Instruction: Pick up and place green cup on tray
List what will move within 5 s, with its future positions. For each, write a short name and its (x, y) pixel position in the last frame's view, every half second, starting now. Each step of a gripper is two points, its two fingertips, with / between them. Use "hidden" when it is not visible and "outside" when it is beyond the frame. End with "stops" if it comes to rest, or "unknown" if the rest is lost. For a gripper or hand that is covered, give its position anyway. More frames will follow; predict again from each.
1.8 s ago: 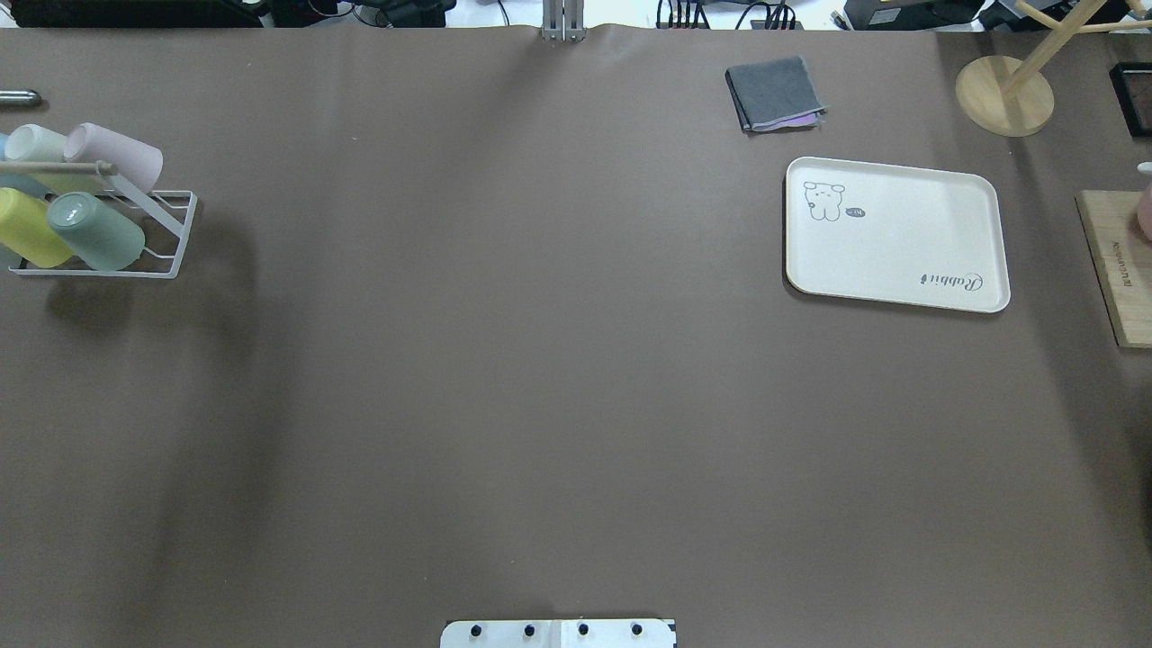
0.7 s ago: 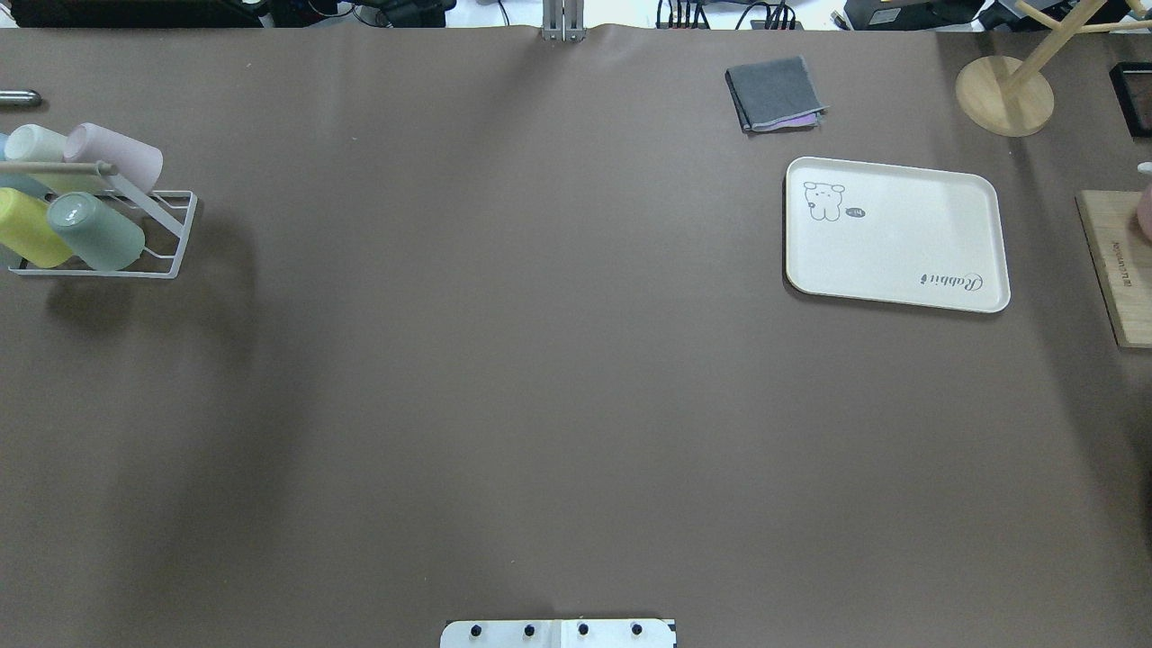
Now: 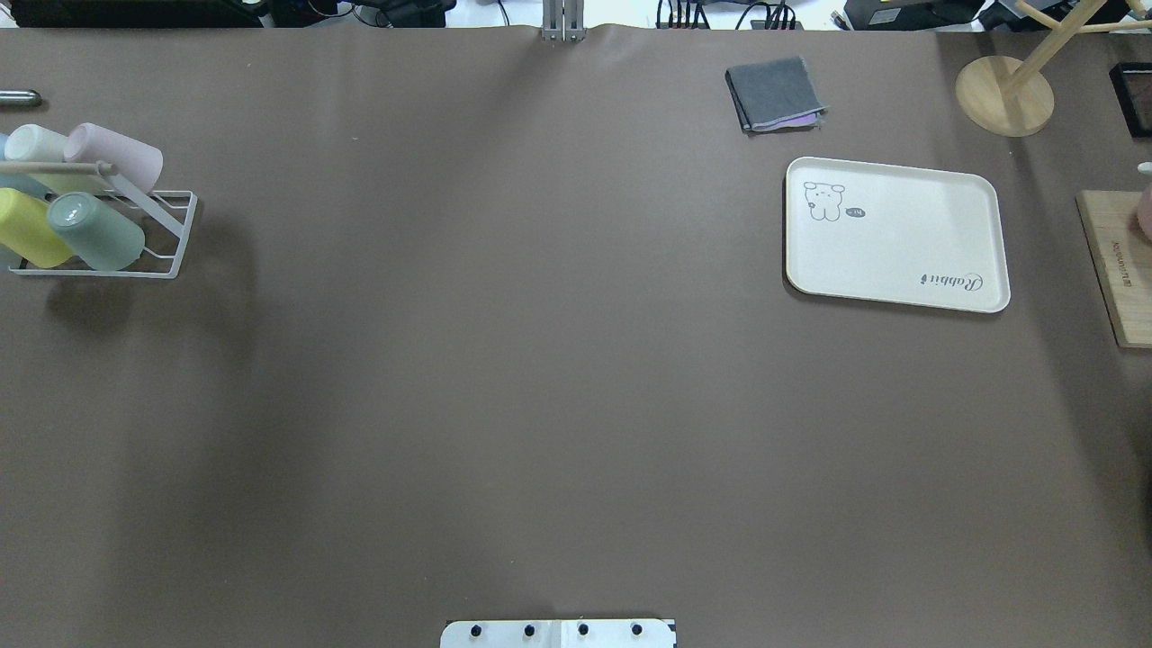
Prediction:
robot's left gripper: outside outside outside (12, 98)/outside (109, 172)/(33, 218) (129, 231)/(43, 262) (138, 250)/(54, 275) (139, 252)/(57, 276) (143, 251)/(63, 272) (141, 243)/(60, 259) (99, 233)/(16, 250)
robot's right gripper: outside outside outside outside (1124, 218)/outside (1039, 221)/(1096, 225) (1003, 251)/(1058, 255) (989, 259)/(1036, 262) (984, 253)/(1024, 256) (986, 253)/(1013, 255) (991, 256)/(1010, 258)

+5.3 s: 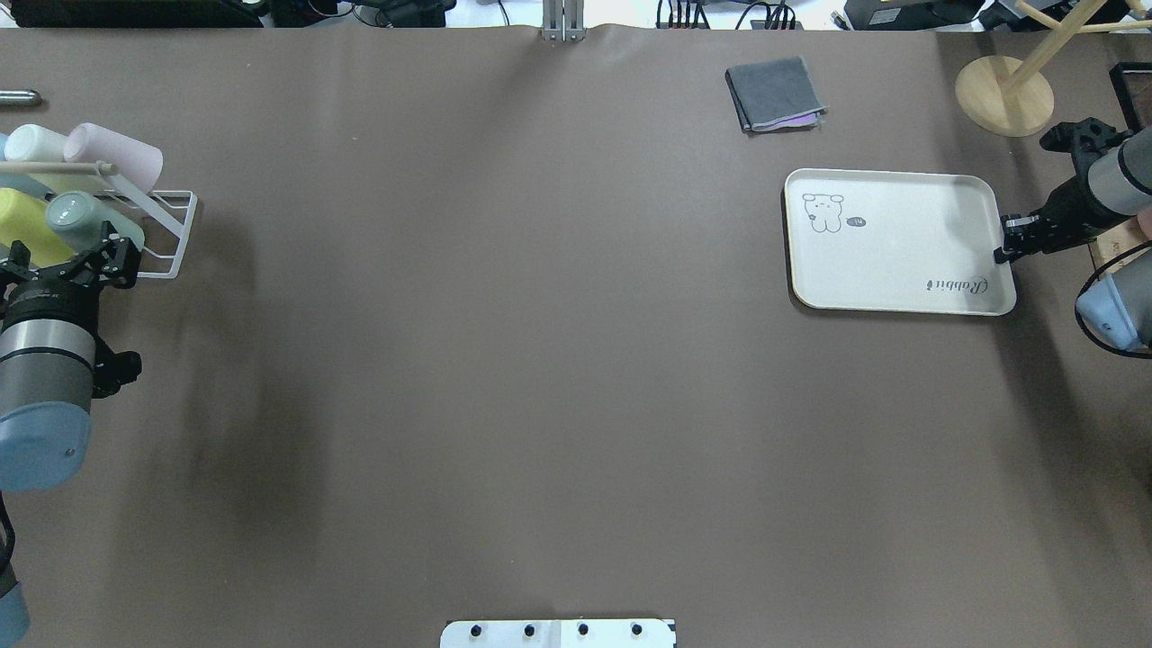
white rectangular tray: (898, 241) (898, 222) (905, 155) (812, 126) (688, 168) (616, 214) (588, 239) (577, 258) (567, 275) (568, 285) (568, 288)
green cup: (95, 230) (95, 230) (95, 230) (95, 230) (95, 230) (95, 228) (94, 225) (99, 222) (102, 219) (97, 212) (81, 202)
robot's left gripper: (107, 229)/(25, 246) (120, 225)/(39, 242) (122, 216)/(43, 235) (124, 211)/(47, 230) (133, 207)/(56, 226) (137, 209)/(61, 227) (135, 213)/(62, 232) (143, 210)/(71, 227) (146, 206)/(81, 221) (136, 200)/(84, 212) (125, 190)/(70, 202)
robot's right gripper: (999, 257)/(1003, 257) (1004, 233)/(1007, 233) (1024, 162)/(1027, 163) (934, 136)/(937, 137) (796, 175)/(799, 176) (732, 216)/(735, 216) (699, 239)/(702, 239) (681, 261)/(684, 261) (677, 274)/(680, 274) (676, 284)/(680, 284) (677, 285)/(680, 285)

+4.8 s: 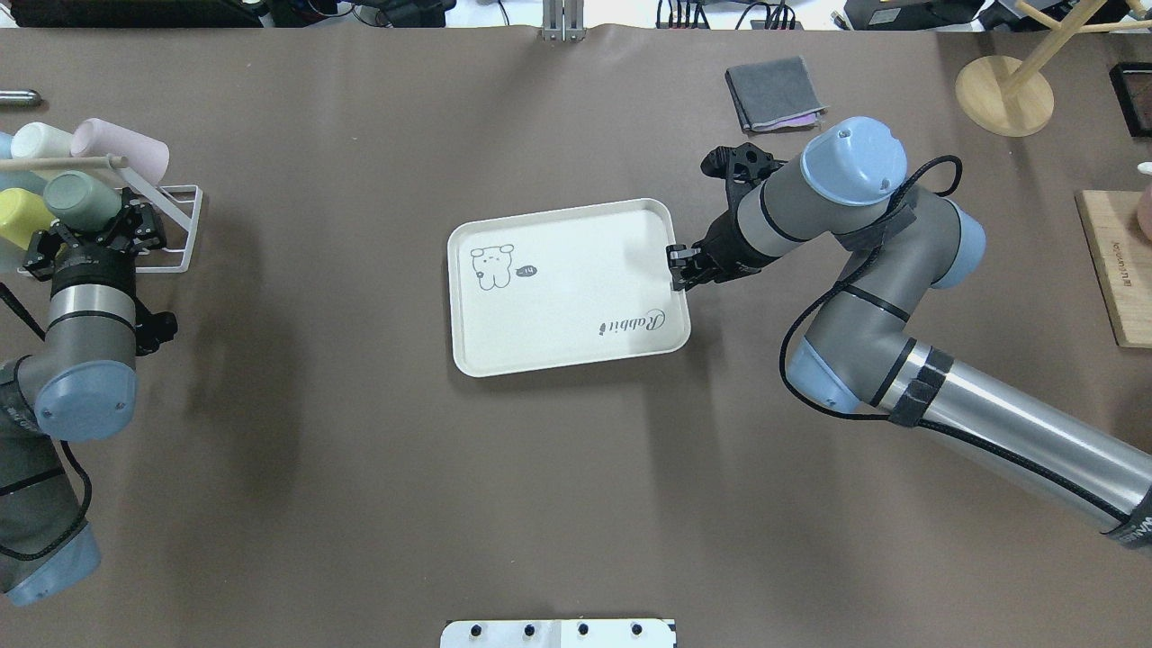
green cup: (88, 207) (72, 196) (37, 182) (17, 136) (54, 92) (120, 131) (300, 180) (443, 244) (517, 273) (545, 268) (549, 261)
robot's left gripper: (128, 195)/(75, 208) (116, 184)/(60, 195) (82, 172)/(23, 185) (55, 123)/outside (102, 73)/(52, 98) (152, 97)/(141, 143) (297, 124)/(316, 177) (451, 222)/(480, 262) (518, 252)/(554, 285) (533, 244)/(575, 271) (535, 236)/(578, 257)
robot's right gripper: (677, 285)/(680, 285) (676, 287)/(679, 287) (673, 289)/(676, 289) (666, 289)/(672, 289) (648, 287)/(693, 291) (667, 269)/(724, 275) (747, 230)/(804, 234) (869, 209)/(926, 195) (962, 175)/(1024, 156) (1032, 178)/(1101, 155) outside

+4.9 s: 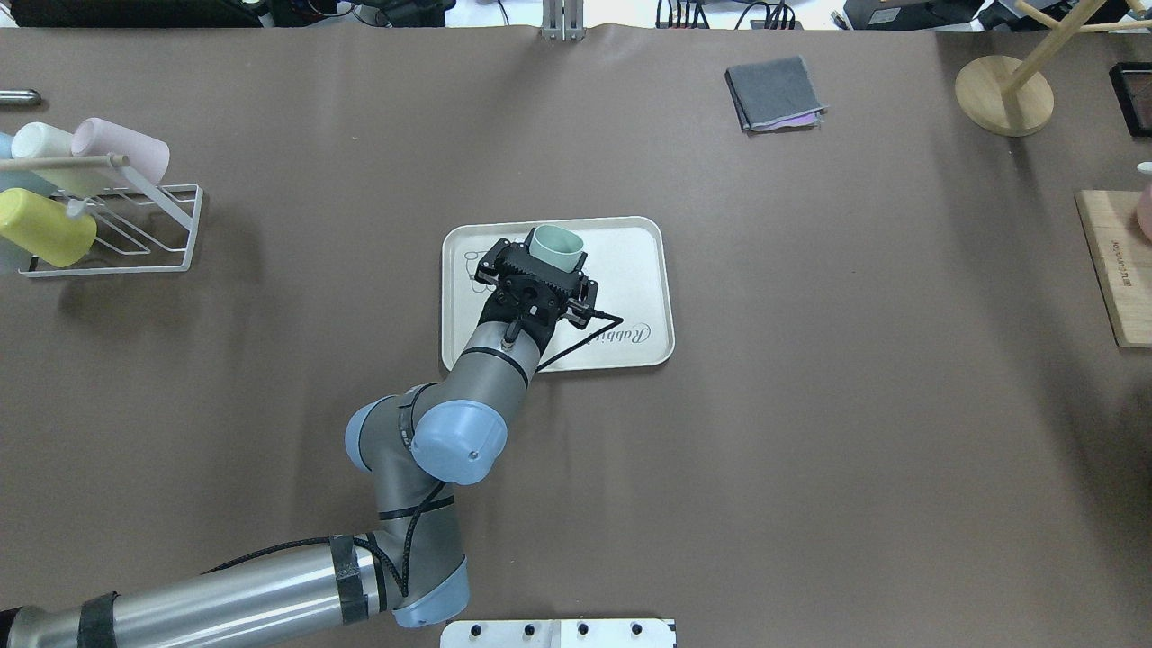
green cup: (551, 261) (541, 261) (539, 264) (539, 268) (540, 271) (543, 274) (544, 273) (544, 273) (544, 272) (547, 277) (547, 284)
robot's left gripper: (536, 237)/(579, 259) (525, 237)/(567, 258) (517, 247)/(558, 267) (519, 250)/(560, 270) (521, 250)/(563, 270) (523, 253)/(566, 274) (521, 252)/(568, 275) (519, 253)/(568, 277) (521, 251)/(571, 276) (523, 256)/(575, 281) (526, 259)/(579, 285)

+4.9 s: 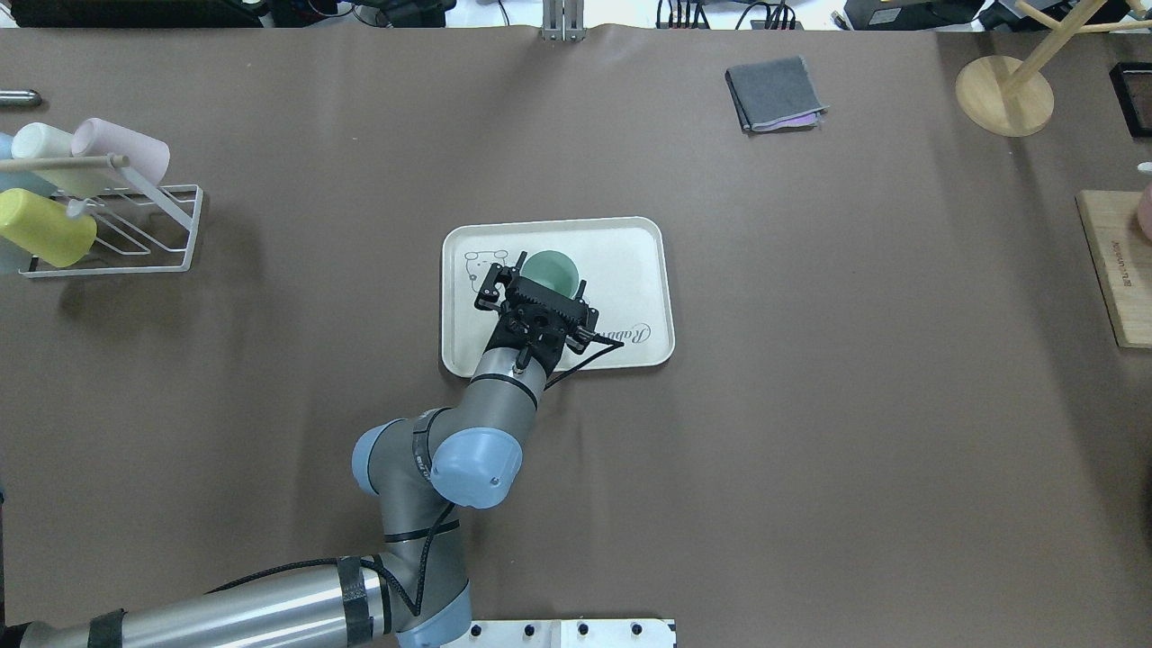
robot's left gripper: (525, 259)/(578, 285) (525, 255)/(584, 284) (526, 241)/(588, 272) (515, 204)/(583, 242) (443, 157)/(515, 202) (279, 74)/(354, 117) outside/(80, 74) outside outside outside outside

